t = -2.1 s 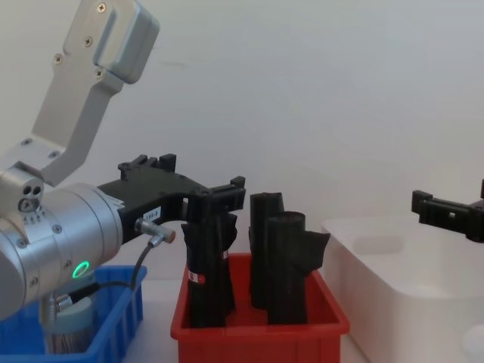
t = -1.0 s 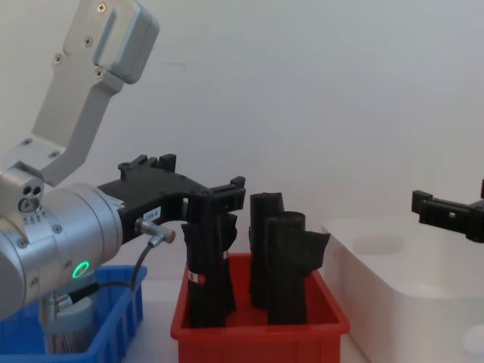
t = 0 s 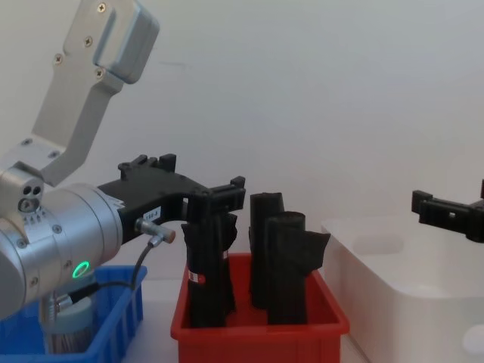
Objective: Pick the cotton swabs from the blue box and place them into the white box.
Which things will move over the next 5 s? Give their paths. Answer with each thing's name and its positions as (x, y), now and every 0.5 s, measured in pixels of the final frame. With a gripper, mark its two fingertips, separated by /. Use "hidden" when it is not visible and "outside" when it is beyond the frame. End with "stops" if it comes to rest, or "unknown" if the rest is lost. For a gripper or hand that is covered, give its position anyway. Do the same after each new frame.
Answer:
right gripper: (419, 203)/(482, 189) (411, 202)/(478, 188) (404, 201)/(472, 186) (351, 200)/(414, 181) (279, 198)/(342, 179) (273, 214)/(337, 190) (282, 233)/(348, 204) (280, 243)/(342, 216) (273, 249)/(334, 226) (259, 255)/(318, 231) (247, 259)/(306, 233)

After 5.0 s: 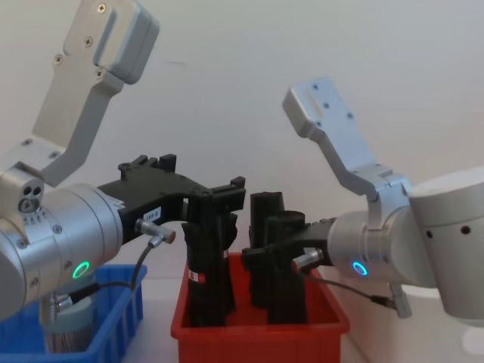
black garbage bag roll: (287, 278) (282, 277) (280, 272) (282, 236) (291, 163) (347, 85) (445, 33) (459, 26) (424, 76) (461, 102) (451, 107)
left gripper: (239, 190)/(169, 164) (239, 190)/(169, 164) (239, 190)/(169, 164) (239, 190)/(169, 164) (239, 190)/(169, 164) (239, 190)/(169, 164) (239, 190)/(169, 164) (239, 190)/(169, 164) (239, 190)/(169, 164) (228, 186)/(159, 160) (187, 204)/(117, 178)
right gripper: (247, 259)/(306, 233) (248, 257)/(291, 237) (250, 251)/(280, 235) (254, 214)/(283, 201) (266, 139)/(295, 129) (323, 61)/(352, 51) (418, 14)/(448, 4) (434, 8)/(464, 0) (399, 52)/(429, 42) (434, 81)/(464, 71) (427, 84)/(456, 75)

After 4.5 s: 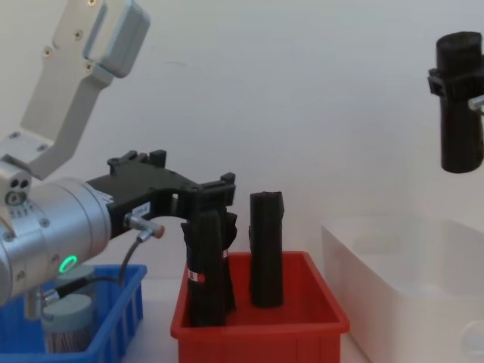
black garbage bag roll: (461, 102) (451, 107) (441, 111) (433, 116) (427, 119) (422, 123) (437, 226) (428, 292) (414, 290) stops
left gripper: (228, 186)/(159, 160) (187, 204)/(117, 178) (145, 222)/(74, 196) (118, 242)/(50, 217) (116, 266)/(50, 242) (104, 284)/(40, 259) (95, 288)/(33, 262) (92, 289)/(30, 264) (90, 288)/(29, 263) (87, 286)/(29, 262) (84, 283)/(28, 263)
right gripper: (434, 81)/(464, 71) (427, 84)/(456, 75) (419, 86)/(448, 78) (412, 89)/(442, 81) (406, 92)/(436, 85) (401, 95)/(430, 88) (392, 98)/(441, 85) (386, 100)/(451, 83) stops

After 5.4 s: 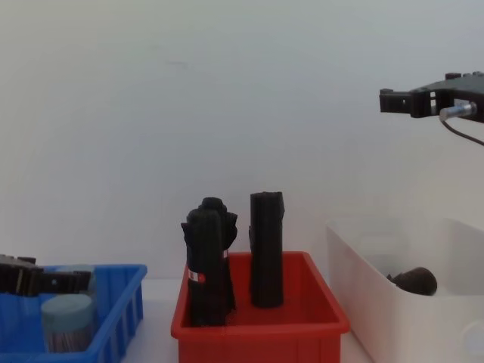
cotton swab jar with light blue lid: (69, 334) (69, 334) (69, 334) (69, 334) (70, 333) (70, 333) (72, 324) (82, 274) (105, 179) (141, 138) (162, 132)
left gripper: (83, 281)/(27, 267) (87, 297)/(33, 285) (90, 306)/(40, 295) (93, 315)/(48, 305) (95, 319)/(70, 313) (93, 320)/(71, 314) (95, 309)/(74, 304) (106, 256)/(85, 252) (129, 165)/(107, 163) (162, 124)/(141, 123) (182, 117)/(160, 115)
right gripper: (385, 101)/(451, 83) (385, 101)/(451, 83) (385, 101)/(451, 83) (385, 101)/(451, 83) (385, 101)/(451, 83) (385, 101)/(451, 83) (385, 101)/(451, 83) (385, 101)/(451, 83) (383, 99)/(449, 82) (356, 86)/(420, 70) (330, 102)/(391, 79)

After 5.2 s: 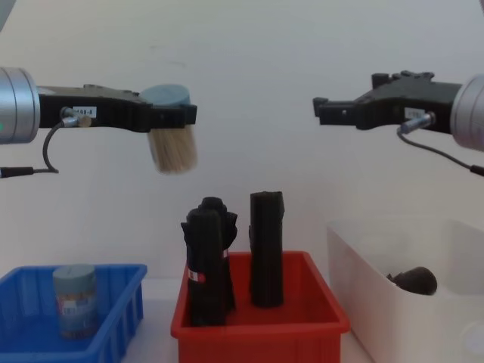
cotton swab jar with light blue lid: (170, 129) (184, 114) (205, 110) (215, 112) (231, 111) (239, 113) (241, 114) (244, 115) (245, 114) (247, 113) (294, 129)
left gripper: (190, 114)/(168, 113) (203, 100)/(181, 98) (223, 95)/(201, 93) (234, 98)/(212, 95) (250, 97)/(228, 94) (258, 100)/(236, 96) (261, 102)/(239, 98) (262, 104)/(240, 99) (265, 105)/(233, 96) (269, 108)/(220, 92) (269, 108)/(220, 92)
right gripper: (319, 108)/(379, 83) (281, 138)/(333, 103) (253, 149)/(301, 110) (245, 148)/(294, 109) (238, 154)/(287, 114) (233, 155)/(282, 116) (230, 150)/(271, 120) (228, 143)/(258, 126) (229, 142)/(259, 125) (232, 141)/(262, 123) (278, 154)/(308, 138)

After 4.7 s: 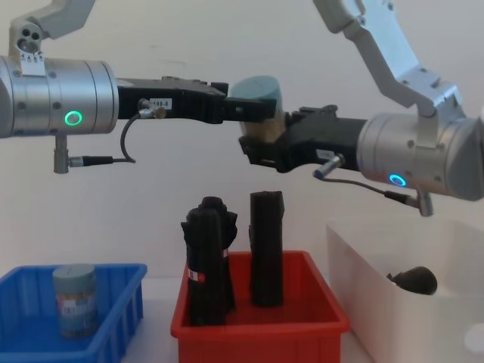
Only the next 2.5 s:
cotton swab jar with light blue lid: (261, 119) (315, 136) (377, 152) (414, 234) (435, 283) (433, 284)
right gripper: (247, 145)/(275, 129) (299, 160)/(330, 144) (358, 175)/(389, 160) (411, 198)/(449, 182) (458, 219)/(482, 202) (481, 230)/(482, 213)

